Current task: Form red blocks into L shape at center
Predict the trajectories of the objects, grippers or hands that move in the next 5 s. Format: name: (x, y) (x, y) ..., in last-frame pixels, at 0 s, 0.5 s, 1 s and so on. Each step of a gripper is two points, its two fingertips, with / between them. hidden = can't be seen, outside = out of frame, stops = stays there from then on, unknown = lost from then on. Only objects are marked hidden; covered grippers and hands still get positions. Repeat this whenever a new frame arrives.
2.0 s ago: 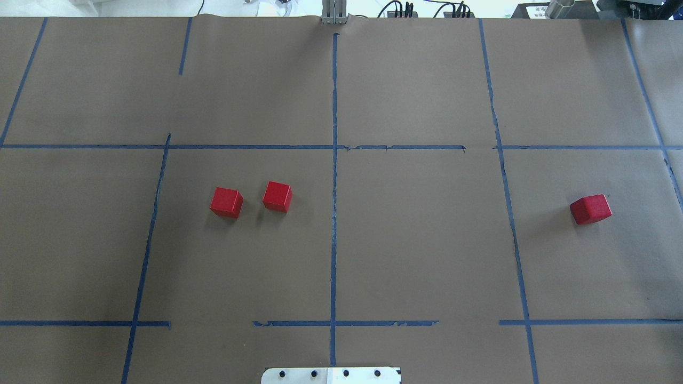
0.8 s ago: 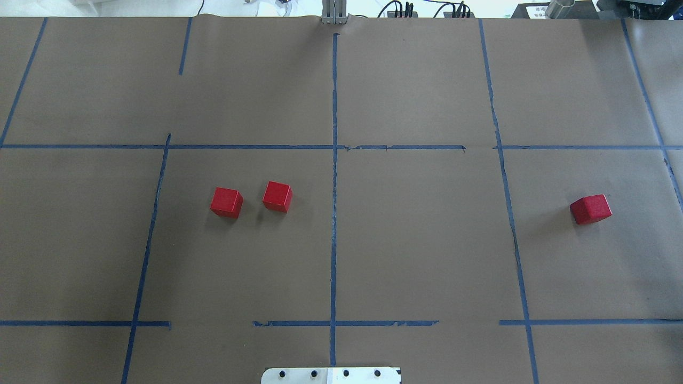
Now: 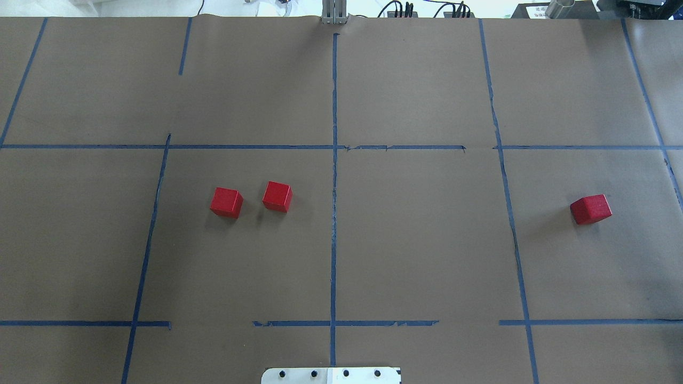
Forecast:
red block: (590, 209) (590, 209) (590, 209) (590, 209) (590, 209) (584, 206) (546, 200) (465, 203) (409, 213) (353, 224) (331, 229)
robot's right gripper: outside (644, 201)/outside (585, 196)/(623, 194) (578, 203)/(617, 201) (579, 209)/(618, 207) (581, 214)/(607, 212) (531, 201)/(554, 199) (409, 210)/(433, 212) (339, 216)/(364, 220) (322, 227)/(346, 231) (324, 231)/(348, 234)

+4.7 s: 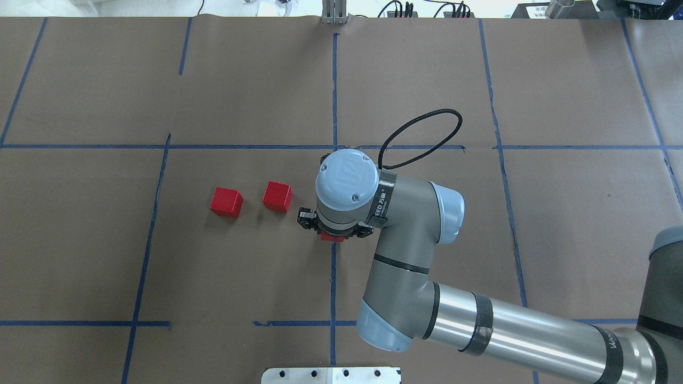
robot's left gripper: outside outside outside outside outside (29, 183)/(66, 189) (201, 203)/(237, 212) (254, 203)/(292, 214) (261, 194)/(298, 206) (261, 189)/(298, 201) (269, 187)/(299, 196)
robot's right gripper: (323, 229)/(347, 233) (324, 231)/(347, 234) (320, 234)/(343, 238) (314, 233)/(349, 237) (327, 212)/(371, 219) (405, 196)/(452, 207) (465, 191)/(513, 198) (475, 193)/(523, 200) stops

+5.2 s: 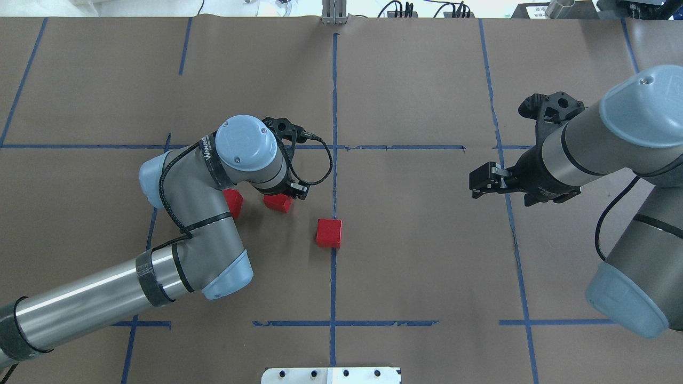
red block: (279, 197) (314, 196) (345, 198) (341, 202) (337, 203) (332, 206) (330, 210) stops
robot's left gripper: (274, 186)/(299, 194) (306, 185)/(329, 188) (337, 189)/(361, 190) (333, 193)/(357, 193) (329, 194)/(352, 195) (322, 197)/(346, 198) (322, 204)/(345, 205) (323, 207)/(346, 208) (322, 207)/(347, 209) (316, 206)/(353, 208) (297, 200)/(340, 201)

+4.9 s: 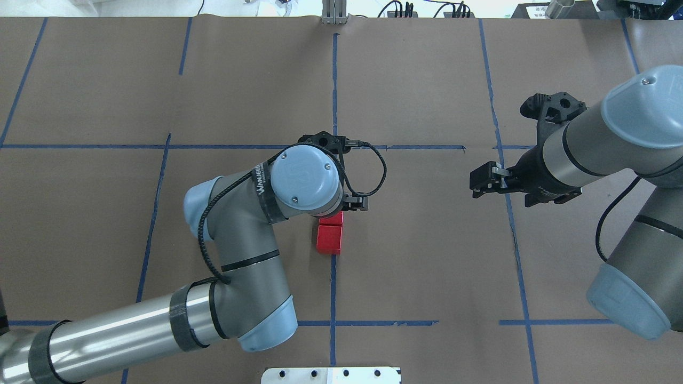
red block: hidden hidden hidden (226, 203) (226, 203) (226, 203) (227, 203) (231, 206) (243, 201) (258, 200) (274, 203)
robot's left gripper: (308, 202)/(350, 204) (256, 190)/(299, 193) (218, 175)/(260, 182) (210, 176)/(249, 182) (214, 181)/(252, 184) (212, 184)/(250, 187) (214, 189)/(250, 192) (226, 197)/(248, 198) (237, 192)/(259, 182) (258, 207)/(274, 188) (277, 216)/(287, 193)

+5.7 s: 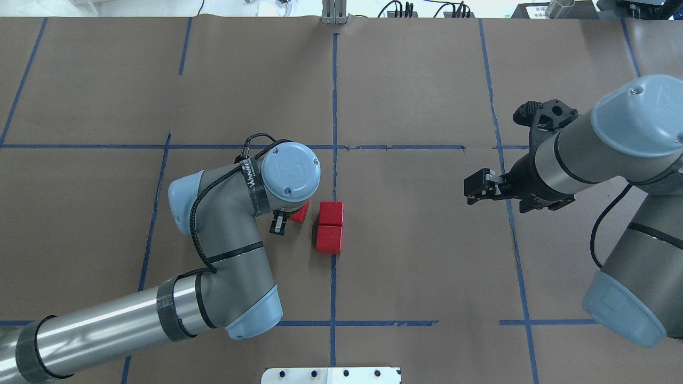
robot's left gripper: (283, 216)/(289, 193) (289, 215)/(294, 192) (291, 216)/(293, 192) (293, 218)/(295, 195) (295, 225)/(297, 201) (296, 226)/(297, 202) (299, 227)/(301, 199) (298, 232)/(300, 193) (281, 234)/(294, 193) (218, 236)/(249, 199) (127, 213)/(172, 189)
robot's right gripper: (471, 200)/(519, 207) (470, 200)/(518, 208) (470, 201)/(518, 208) (470, 201)/(518, 209) (470, 201)/(517, 209) (469, 201)/(517, 209) (470, 201)/(518, 209) (470, 201)/(518, 209) (471, 201)/(519, 209) (507, 180)/(556, 191) (580, 166)/(630, 174)

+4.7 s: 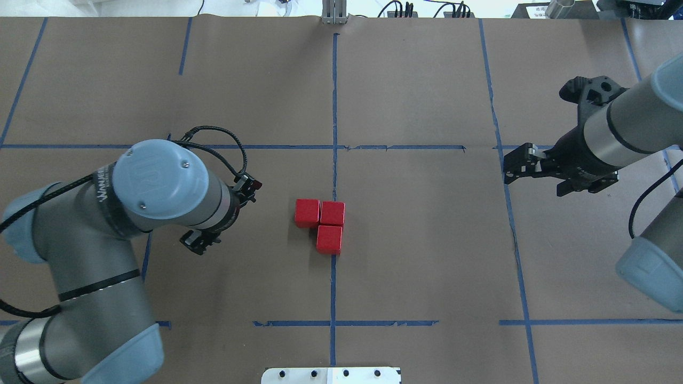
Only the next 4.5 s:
robot's left gripper: (185, 231)/(222, 199) (87, 200)/(136, 182) outside/(33, 165) outside outside outside outside stops
robot's right gripper: (533, 173)/(582, 183) (616, 164)/(666, 171) outside outside outside outside outside stops

